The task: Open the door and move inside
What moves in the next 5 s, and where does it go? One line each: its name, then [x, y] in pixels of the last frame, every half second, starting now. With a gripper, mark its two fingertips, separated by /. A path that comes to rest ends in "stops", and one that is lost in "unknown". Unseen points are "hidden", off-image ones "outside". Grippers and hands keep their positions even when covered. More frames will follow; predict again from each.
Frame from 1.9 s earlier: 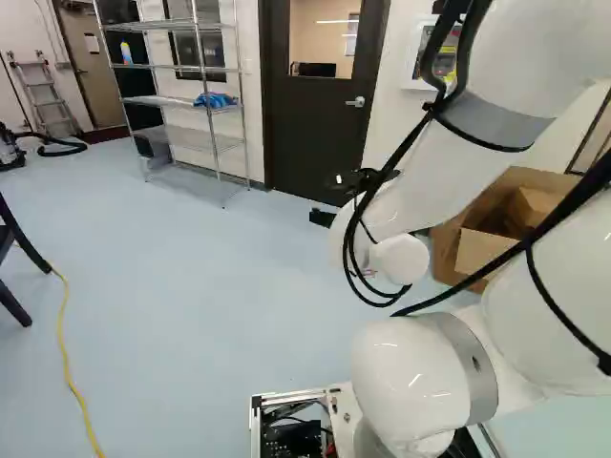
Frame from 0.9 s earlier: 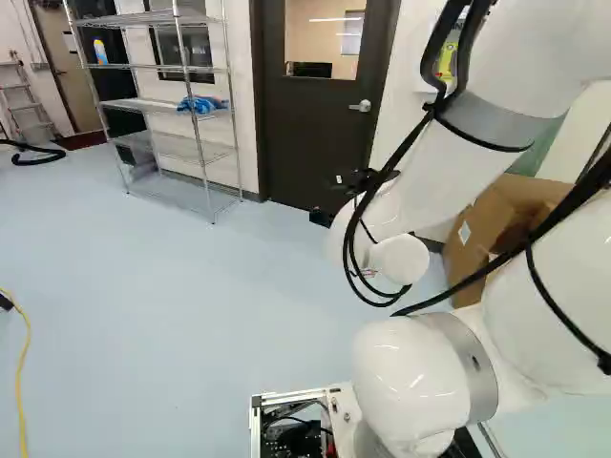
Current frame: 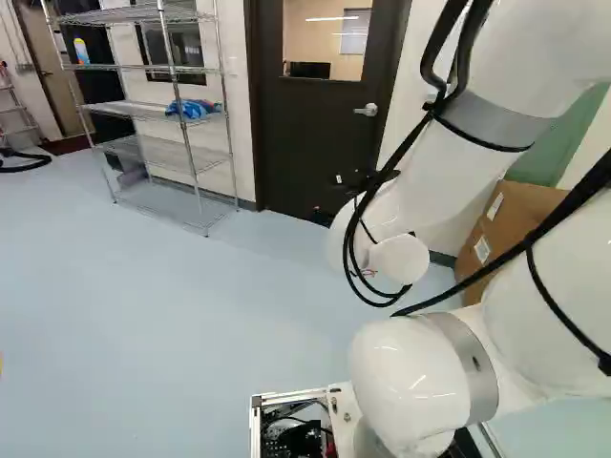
dark door with window: [319, 108] [323, 110] [326, 112] [324, 115] [308, 120] [289, 123] [278, 127] [273, 132] [260, 138] [256, 144] [258, 146]

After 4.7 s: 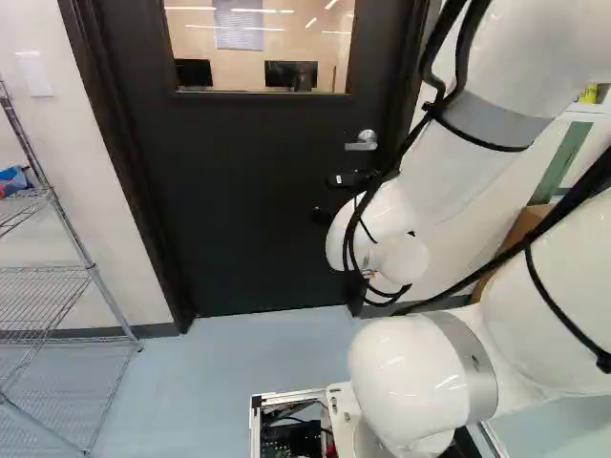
robot's right gripper: [316, 207]/[357, 206] [316, 207]/[357, 206] [316, 196]/[357, 195] [315, 181]/[355, 180] [314, 167]/[354, 166] [313, 153]/[354, 153] [313, 140]/[354, 140] [312, 130]/[353, 130] [311, 129]/[351, 130] [310, 132]/[349, 132] [309, 142]/[346, 142]

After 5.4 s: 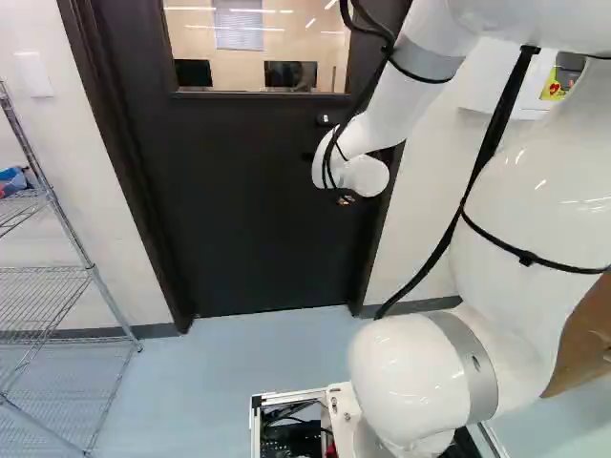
robot's right gripper: [309, 151]/[345, 150] [308, 161]/[344, 160] [308, 167]/[344, 166] [311, 172]/[349, 171] [312, 166]/[350, 165] [313, 155]/[352, 155] [314, 144]/[354, 143] [318, 132]/[358, 132] [322, 129]/[361, 130] [322, 132]/[360, 133] [321, 143]/[358, 144]

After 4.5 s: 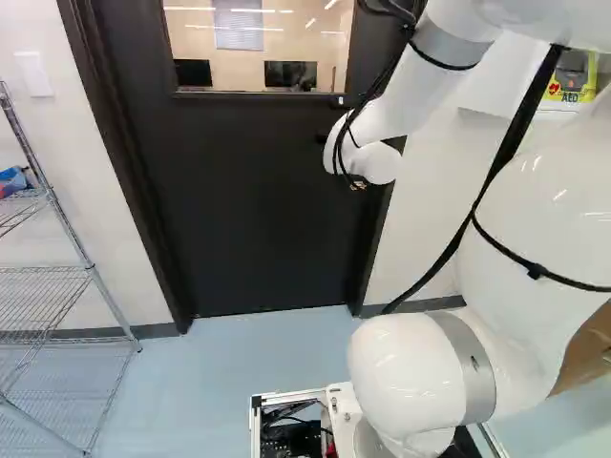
dark door with window: [258, 146] [258, 146] [258, 146] [258, 145] [257, 144] [256, 142] [254, 141] [251, 139] [247, 137] stops
robot's right gripper: [322, 132]/[360, 133] [321, 143]/[358, 144] [320, 153]/[356, 154] [320, 163]/[355, 163] [326, 154]/[361, 158] [331, 146]/[364, 155] [323, 143]/[354, 151] [314, 139]/[345, 148] [306, 136]/[335, 145] [298, 137]/[328, 144] [274, 147]/[305, 148]

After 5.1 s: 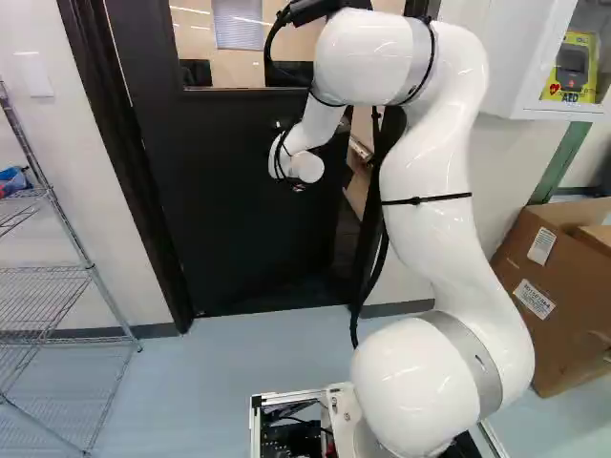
dark door with window: [244, 135] [243, 135] [237, 133] [230, 131] [227, 129] stops
robot's right gripper: [269, 149]/[300, 149] [254, 152]/[283, 149] [244, 150]/[273, 146] [237, 149]/[266, 145] [241, 150]/[270, 146] [247, 154]/[277, 150] [252, 157]/[283, 153] [256, 161]/[289, 158] [265, 165]/[299, 161] [276, 169]/[311, 166] [286, 174]/[323, 171]

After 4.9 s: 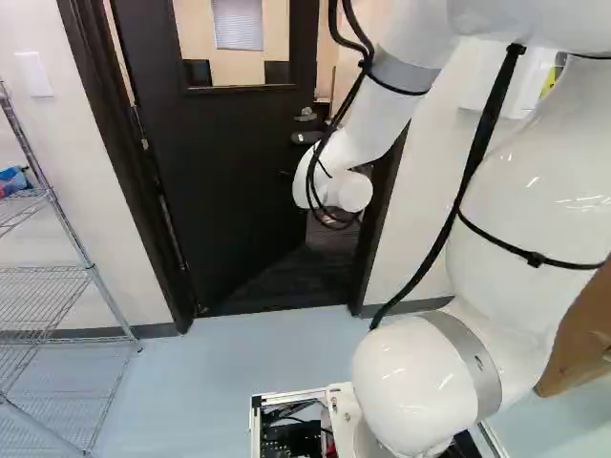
dark door with window: [225, 129] [225, 129] [225, 129] [224, 130] [224, 132] [239, 135] [253, 138] [259, 142] [262, 146] [265, 149] [266, 152]
robot's right gripper: [284, 173]/[320, 170] [295, 177]/[333, 175] stops

